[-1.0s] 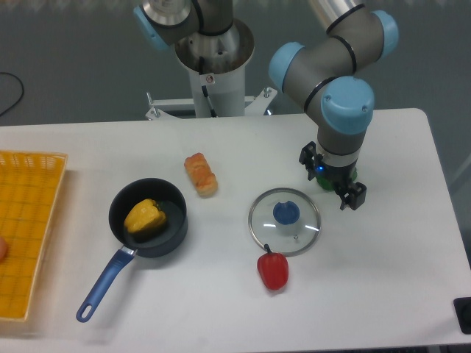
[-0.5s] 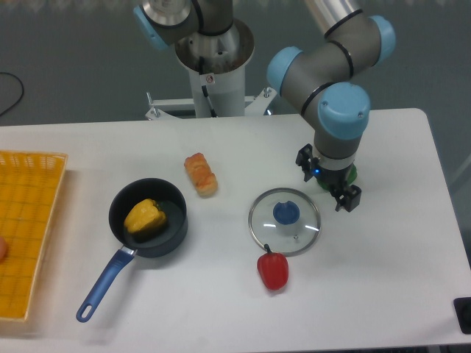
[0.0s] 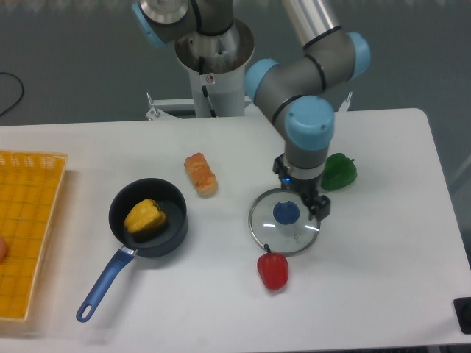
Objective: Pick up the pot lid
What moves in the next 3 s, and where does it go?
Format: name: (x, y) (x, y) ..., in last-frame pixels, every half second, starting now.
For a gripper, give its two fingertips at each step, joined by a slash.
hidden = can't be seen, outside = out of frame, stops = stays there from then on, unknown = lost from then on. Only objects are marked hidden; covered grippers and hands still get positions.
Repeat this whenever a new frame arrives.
gripper: (310, 217)/(285, 189) (294, 218)/(272, 190) (294, 224)/(272, 196) (295, 229)/(273, 201) (293, 228)/(275, 205) (292, 227)/(276, 207) (292, 226)/(277, 207)

